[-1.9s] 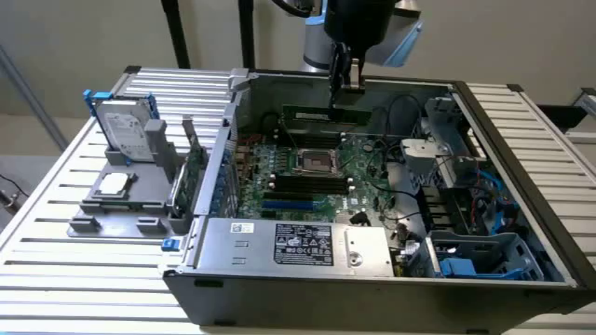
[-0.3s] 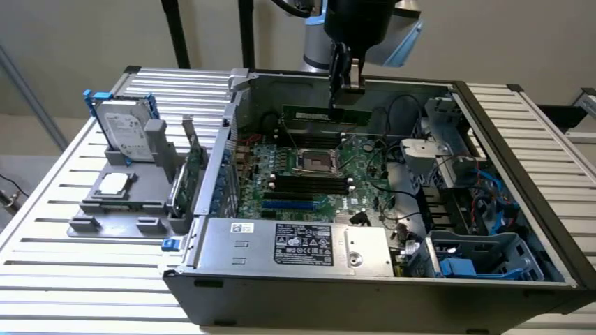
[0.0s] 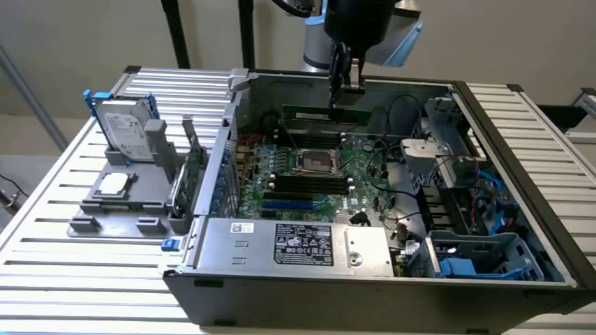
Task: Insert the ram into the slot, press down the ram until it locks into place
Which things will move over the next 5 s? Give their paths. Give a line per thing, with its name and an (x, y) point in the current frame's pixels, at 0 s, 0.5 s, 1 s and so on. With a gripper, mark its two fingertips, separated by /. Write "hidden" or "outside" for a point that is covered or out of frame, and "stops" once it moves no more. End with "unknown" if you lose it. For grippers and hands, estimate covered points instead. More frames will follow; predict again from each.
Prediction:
green RAM stick: (326, 116) (326, 117) (325, 122) (323, 127) (322, 131) (322, 136) (320, 141) (319, 145) (318, 149) (317, 153) (316, 157)
gripper: (334, 113)/(335, 114) (334, 114)/(335, 115) (333, 119)/(333, 120) (332, 123)/(332, 125) (331, 128)/(331, 129) (329, 132)/(330, 133) (328, 138)/(328, 140) (327, 142)/(327, 144) (326, 146)/(326, 148) (324, 150)/(324, 152) (322, 154)/(323, 155)

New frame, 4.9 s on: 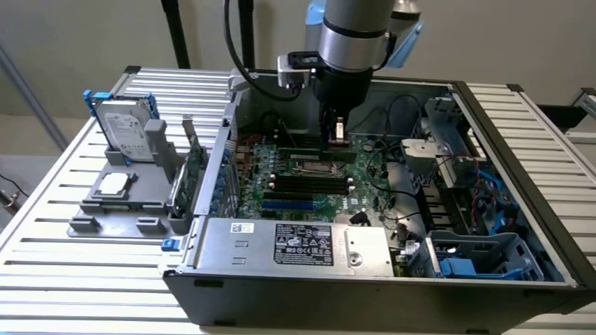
green RAM stick: (317, 156) (316, 160) (315, 165) (315, 168) (314, 173) (313, 175) (313, 177) stops
gripper: (323, 153)/(323, 155) (321, 157)/(321, 158) (320, 161)/(320, 162) (319, 165)/(319, 166) (318, 169)/(319, 171) (318, 171)/(318, 173) (318, 172)/(318, 174) stops

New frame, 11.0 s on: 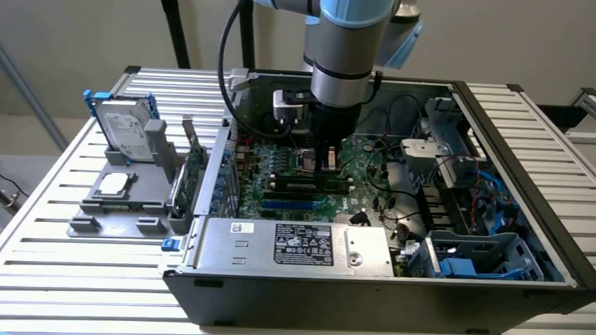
gripper: (316, 175)/(317, 182) (317, 168)/(318, 175) (317, 167)/(318, 171) (318, 169)/(318, 169) (318, 169)/(318, 169) (318, 169)/(318, 169) (316, 170)/(316, 170) (313, 172)/(313, 172) (312, 174)/(312, 174) stops

